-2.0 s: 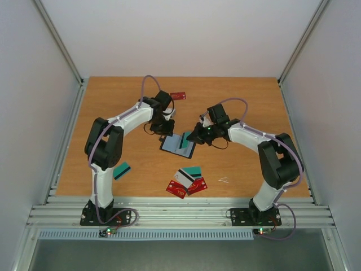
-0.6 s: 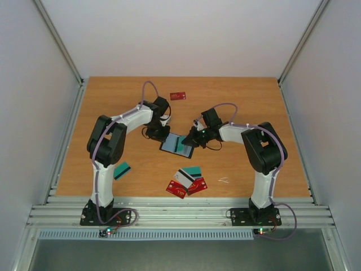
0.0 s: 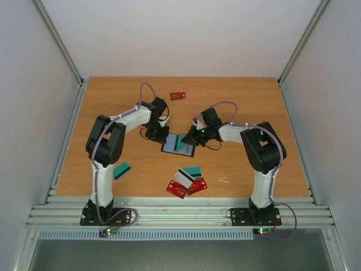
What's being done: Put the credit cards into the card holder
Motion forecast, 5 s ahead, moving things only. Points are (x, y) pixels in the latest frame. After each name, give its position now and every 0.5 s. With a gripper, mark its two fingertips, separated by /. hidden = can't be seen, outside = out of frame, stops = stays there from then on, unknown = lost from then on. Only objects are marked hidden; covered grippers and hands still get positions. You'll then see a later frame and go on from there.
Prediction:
teal card with black stripe: (180, 143) (179, 142) (179, 144) (177, 144) (175, 144) (173, 144) stops
robot's right gripper: (182, 142)/(182, 142) (180, 141)/(180, 141) (180, 144)/(180, 144) (179, 143)/(179, 143) (177, 143)/(177, 143) (174, 144)/(174, 144) (173, 144)/(173, 144) (172, 144)/(173, 145) (171, 144)/(174, 144) (173, 142)/(177, 143) (173, 142)/(175, 142)

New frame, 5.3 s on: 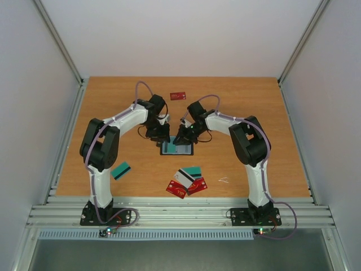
robot's left gripper: (164, 143)/(170, 142) (163, 144)/(170, 144) (163, 146)/(170, 146) (163, 146)/(171, 146) (162, 146)/(171, 146) (165, 144)/(173, 144) (164, 144)/(172, 145) (166, 145)/(173, 146) (172, 145)/(172, 145) (172, 142)/(173, 142) (173, 141)/(175, 142)
robot's right gripper: (173, 144)/(174, 144) (174, 146)/(175, 146) (175, 146)/(175, 146) (174, 146)/(174, 146) (173, 146)/(174, 146) (173, 146)/(173, 146) (173, 146)/(173, 146) (174, 145)/(174, 145) (176, 145)/(176, 145) (194, 142)/(195, 142) (207, 155)/(208, 155)

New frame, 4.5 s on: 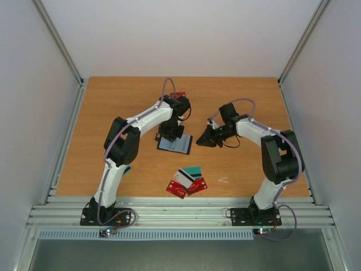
robot's left gripper: (172, 142)/(173, 142) (173, 141)/(176, 142) (181, 146)/(191, 147) (183, 136)/(195, 138) (173, 141)/(185, 143) (176, 146)/(186, 147) (182, 148)/(192, 147) (178, 143)/(190, 143) (167, 163)/(178, 165) (163, 178)/(173, 180) (165, 182)/(174, 183)
robot's right gripper: (196, 144)/(197, 144) (207, 155)/(208, 156) (208, 157)/(209, 157) (208, 156)/(209, 156) (203, 149)/(205, 149) (195, 143)/(197, 144) (193, 140)/(194, 140) (200, 139)/(202, 139) (201, 166)/(205, 167) (189, 187)/(194, 187) (181, 198)/(188, 198)

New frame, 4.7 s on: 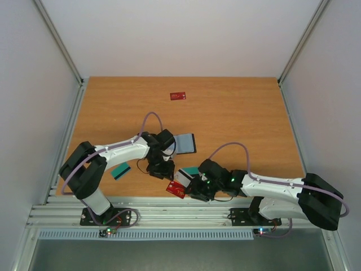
red credit card: (177, 189) (177, 189) (177, 189) (176, 189) (175, 189) (174, 189) (172, 188) (170, 184) (174, 169) (181, 138) (182, 124)
robot's left gripper: (164, 179)/(173, 181) (166, 182)/(174, 184) (168, 185)/(175, 186) (169, 189)/(177, 190) (168, 191)/(175, 192) (168, 191)/(175, 192) (164, 191)/(171, 192) (162, 186)/(169, 188) (163, 163)/(172, 164) (167, 142)/(174, 140) (174, 129)/(178, 125)
robot's right gripper: (184, 194)/(191, 194) (180, 197)/(187, 198) (177, 198)/(183, 199) (177, 198)/(183, 199) (179, 199)/(183, 199) (179, 198)/(182, 199) (177, 197)/(178, 197) (171, 193)/(171, 193) (175, 178)/(175, 178) (181, 149)/(181, 149) (179, 133)/(179, 133)

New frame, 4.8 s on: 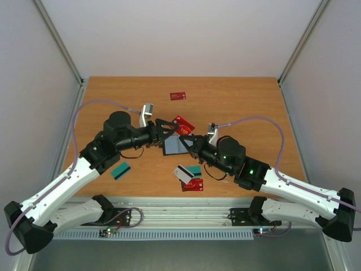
red credit card: (183, 126) (179, 120) (175, 115) (174, 112) (175, 119) (178, 127) (175, 131) (172, 138) (172, 144) (174, 145) (175, 143)
robot's left gripper: (173, 131)/(178, 127) (175, 124)/(178, 122) (171, 119)/(172, 117) (171, 116)/(171, 116) (173, 122)/(173, 122) (175, 127)/(175, 127) (177, 134)/(177, 134) (171, 140)/(171, 140) (170, 146)/(170, 146) (172, 146)/(172, 146) (174, 144)/(174, 144)
robot's right gripper: (180, 138)/(180, 138) (174, 128)/(174, 128) (172, 126)/(172, 126) (171, 125)/(171, 125) (184, 126)/(190, 129) (207, 130)/(215, 132) (203, 135)/(209, 137) (196, 139)/(201, 141) (194, 141)/(199, 143) stops

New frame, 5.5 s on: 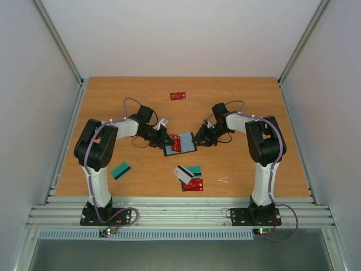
red credit card: (176, 143) (176, 145) (175, 146) (175, 145) (176, 144) (177, 143) (177, 142) (180, 141) (183, 141) stops
robot's left gripper: (174, 144)/(174, 144) (173, 146)/(173, 146) (173, 147)/(173, 147) (173, 147)/(173, 147) (175, 145)/(175, 145) (175, 144)/(175, 144) (176, 143)/(176, 143) (180, 142)/(180, 142) (181, 142)/(181, 142) (184, 142)/(184, 142) (181, 144)/(185, 142)

